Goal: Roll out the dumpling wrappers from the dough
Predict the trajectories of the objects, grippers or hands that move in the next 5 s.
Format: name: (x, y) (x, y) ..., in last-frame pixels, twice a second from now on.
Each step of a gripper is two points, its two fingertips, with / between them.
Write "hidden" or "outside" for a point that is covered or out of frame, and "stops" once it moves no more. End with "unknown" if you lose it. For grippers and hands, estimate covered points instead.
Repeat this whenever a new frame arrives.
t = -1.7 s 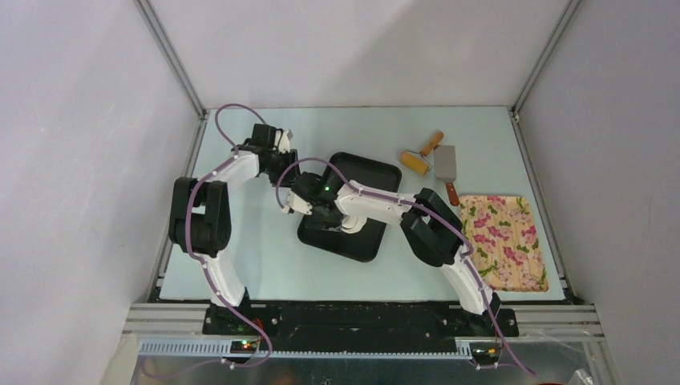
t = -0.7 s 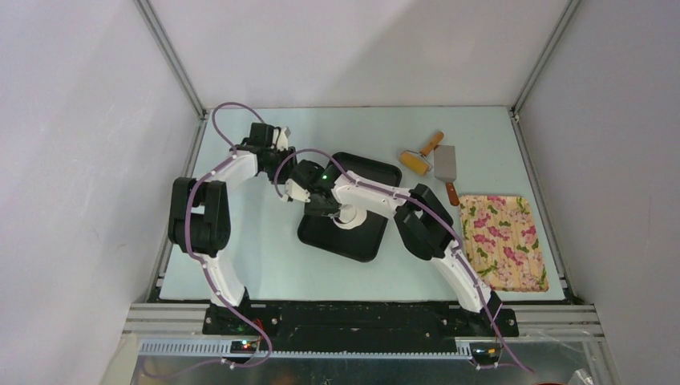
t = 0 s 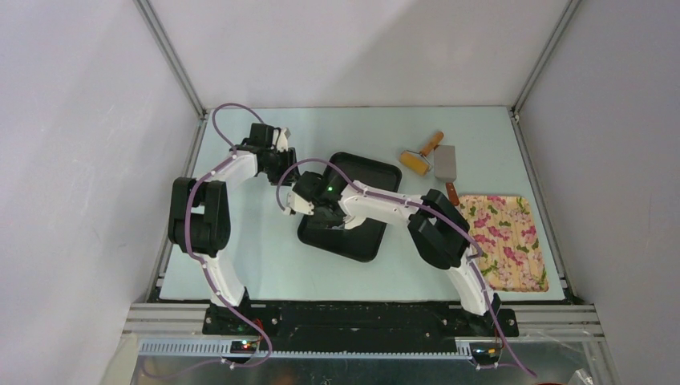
metal ring cutter: (339, 220) (342, 227) (345, 234) (359, 230) (368, 217) (363, 195) (367, 194) (380, 215) (379, 219) (377, 215) (375, 211)
robot's left gripper: (292, 184)/(302, 182) (292, 184)/(302, 182) (291, 184)/(301, 182) (291, 184)/(301, 182) (291, 183)/(301, 181) (290, 183)/(300, 181) (289, 183)/(299, 181) (290, 183)/(299, 181) (290, 183)/(299, 181) (290, 183)/(301, 181) (309, 190)/(321, 188)
robot's right gripper: (340, 220)/(341, 198) (342, 223)/(341, 202) (348, 229)/(345, 208) (369, 235)/(365, 214) (382, 215)/(382, 194) (365, 191)/(369, 172) (366, 201)/(372, 182) (374, 223)/(383, 207) (374, 228)/(383, 213) (373, 219)/(383, 203) (372, 216)/(383, 200)

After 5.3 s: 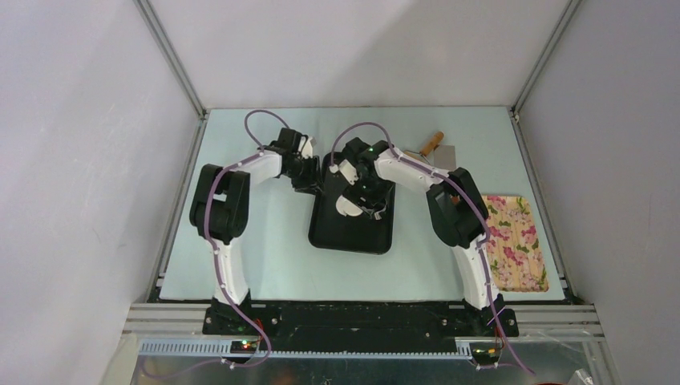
metal ring cutter: (375, 210) (369, 198) (361, 179) (367, 179) (369, 183) (367, 183) (355, 182) (356, 180) (355, 181) (352, 184) (349, 188)
robot's right gripper: (372, 215)/(383, 199) (368, 207)/(378, 191) (355, 185)/(366, 169) (367, 182)/(378, 166) (371, 186)/(381, 169) (365, 189)/(376, 173) (346, 190)/(358, 177) (341, 184)/(353, 179) (350, 184)/(364, 181) (344, 182)/(358, 183) (345, 186)/(359, 187)

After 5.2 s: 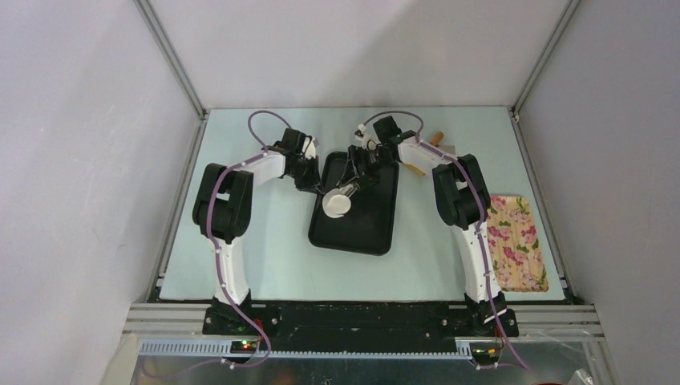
metal ring cutter: (348, 189) (339, 181) (335, 181) (332, 185) (332, 189) (328, 196) (322, 207) (321, 216) (350, 208) (371, 214) (373, 207)
robot's right gripper: (341, 186)/(353, 189) (333, 175)/(342, 181) (329, 174)/(337, 182) (324, 180)/(332, 188) (325, 185)/(334, 190) (323, 198)/(333, 198) (320, 213)/(330, 209) (322, 222)/(329, 213) (352, 215)/(358, 200) (373, 223)/(380, 205) (376, 215)/(382, 196)

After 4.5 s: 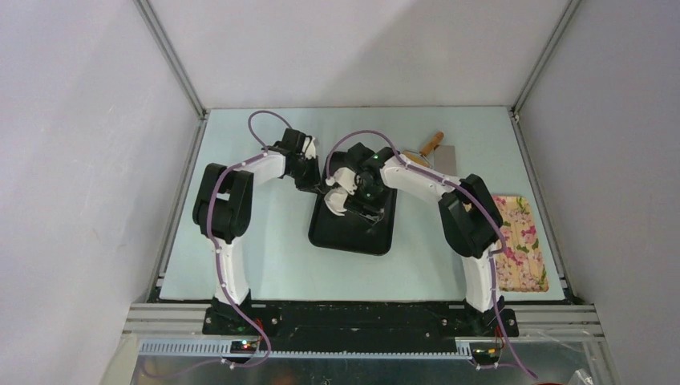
metal ring cutter: (372, 214) (373, 207) (369, 205) (365, 205) (363, 205) (367, 205) (359, 195) (346, 192) (341, 201) (340, 204) (338, 214)
robot's right gripper: (372, 222)/(379, 204) (376, 215)/(382, 196) (375, 205)/(385, 183) (377, 188)/(392, 170) (365, 199)/(374, 191) (366, 198)/(366, 198) (369, 179)/(369, 179) (347, 189)/(347, 189) (346, 189)/(346, 189) (346, 194)/(346, 194) (341, 200)/(341, 200)

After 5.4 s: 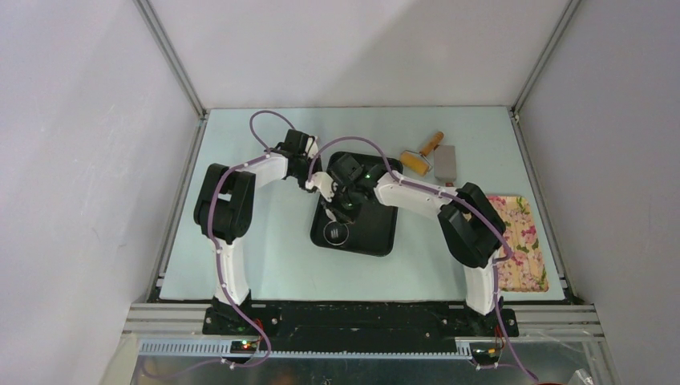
flattened white dough: (338, 206) (338, 206) (338, 206) (338, 206) (338, 206) (337, 208) (335, 210) (334, 210) (332, 206) (338, 190) (339, 188)
metal ring cutter: (336, 233) (346, 210) (348, 206) (341, 205) (339, 206) (342, 209) (339, 210) (337, 210) (336, 204) (358, 179) (365, 177)
robot's right gripper: (340, 222)/(340, 222) (355, 198)/(355, 198) (351, 195)/(351, 195) (346, 195)/(346, 195) (344, 195)/(344, 195) (346, 198)/(346, 198) (344, 199)/(344, 199) (342, 201)/(342, 201) (341, 195)/(341, 195) (366, 170)/(366, 170) (378, 168)/(378, 168)

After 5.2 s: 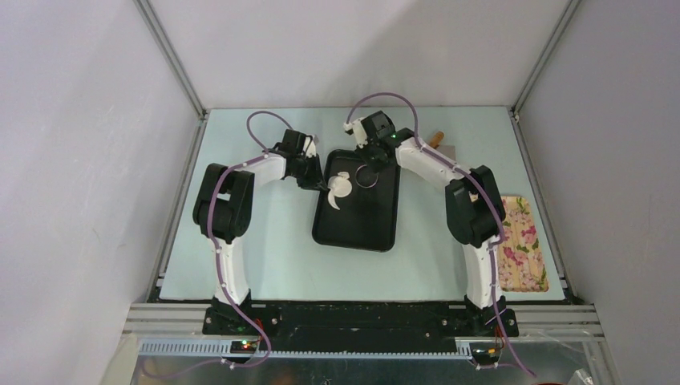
black tray: (357, 200) (360, 201) (368, 205) (374, 207) stops
flattened white dough: (339, 188) (343, 190) (351, 194) (356, 197) (356, 197) (357, 197) (357, 197) (357, 197) (359, 199) (361, 201) (363, 203)
metal ring cutter: (367, 177) (372, 189) (383, 189) (387, 189) (388, 189) (388, 189) (388, 189) (388, 189) hidden hidden hidden
robot's left gripper: (326, 189)/(327, 189) (326, 190)/(332, 189) (334, 193)/(341, 193) (339, 197)/(346, 196) (333, 194)/(339, 193) (349, 200)/(355, 199) (343, 199)/(351, 199) (345, 201)/(352, 200) (350, 202)/(350, 202) (358, 205)/(358, 205) (361, 208)/(361, 208)
robot's right gripper: (374, 169)/(374, 169) (382, 185)/(382, 185) (389, 182)/(389, 182) (388, 183)/(397, 173) (346, 189)/(355, 174) (367, 190)/(378, 178) (378, 203)/(388, 191) (383, 204)/(388, 198) (383, 201)/(383, 201) (372, 195)/(372, 195) (364, 201)/(364, 201)

